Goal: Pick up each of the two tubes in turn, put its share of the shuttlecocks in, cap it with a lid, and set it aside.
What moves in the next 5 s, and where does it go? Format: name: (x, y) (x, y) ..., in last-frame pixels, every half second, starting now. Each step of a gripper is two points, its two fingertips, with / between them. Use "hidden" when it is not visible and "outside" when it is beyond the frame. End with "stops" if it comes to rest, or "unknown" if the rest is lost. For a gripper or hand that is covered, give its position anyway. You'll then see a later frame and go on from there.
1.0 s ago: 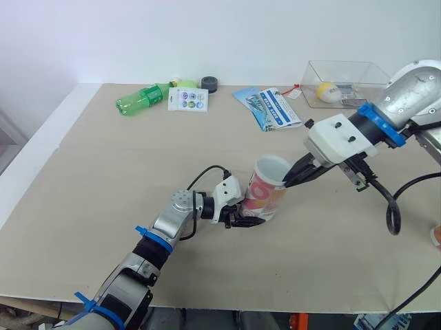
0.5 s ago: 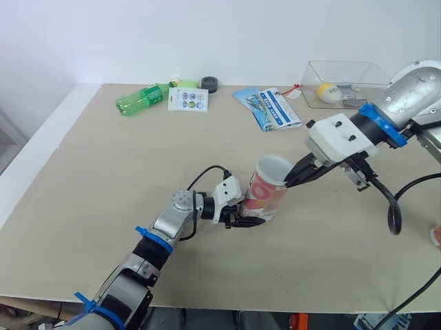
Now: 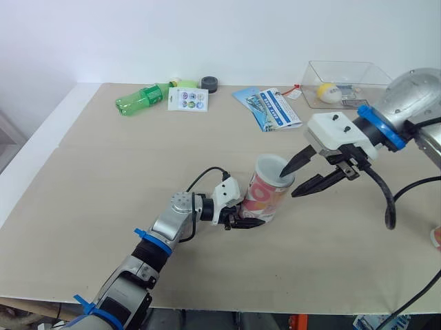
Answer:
pink patterned tube: (265, 190) (265, 190) (264, 190) (262, 191) (257, 191) (253, 192) (250, 192) (249, 192) (250, 194) (255, 195) (256, 192)
white round lid: (275, 170) (274, 171) (272, 171) (270, 171) (263, 171) (258, 171) (253, 171) (252, 171) (253, 174) (260, 176) (262, 173)
left gripper: (265, 222)/(258, 195) (264, 222)/(256, 195) (263, 222)/(255, 195) (262, 222)/(255, 195) (260, 222)/(253, 195) (257, 221)/(251, 196) (255, 221)/(248, 196) (255, 221)/(248, 196) (256, 223)/(249, 197) (259, 223)/(252, 197) (259, 221)/(252, 196)
right gripper: (291, 196)/(280, 177) (280, 164)/(272, 144) (269, 168)/(265, 158) (263, 174)/(262, 170) (256, 174)/(255, 170) (251, 175)/(250, 171) (244, 173)/(244, 169) (240, 169)/(240, 165) (242, 173)/(241, 168) (247, 177)/(247, 173) (283, 184)/(285, 174)

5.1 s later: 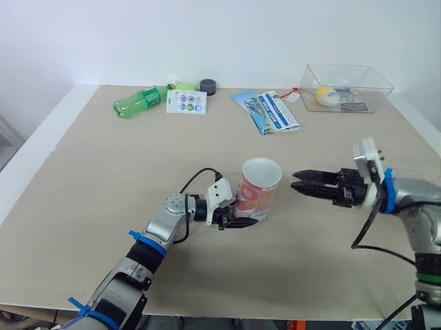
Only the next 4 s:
pink patterned tube: (256, 192) (259, 193) (258, 194) (253, 196) (290, 191) (338, 185) (385, 178) (399, 178) (397, 184)
white round lid: (263, 173) (267, 175) (267, 176) (259, 178) (299, 173) (351, 167) (403, 160) (420, 161) (421, 165)
left gripper: (259, 221)/(252, 195) (252, 224)/(247, 195) (233, 230)/(227, 200) (229, 233)/(222, 202) (234, 234)/(226, 202) (241, 234)/(234, 201) (248, 235)/(241, 200) stops
right gripper: (290, 186)/(292, 175) (269, 223)/(274, 197) (251, 227)/(259, 201) (237, 227)/(246, 204) (266, 216)/(281, 198) (306, 203)/(327, 190) (346, 190)/(374, 182) (356, 188)/(386, 182) (354, 202)/(383, 192)

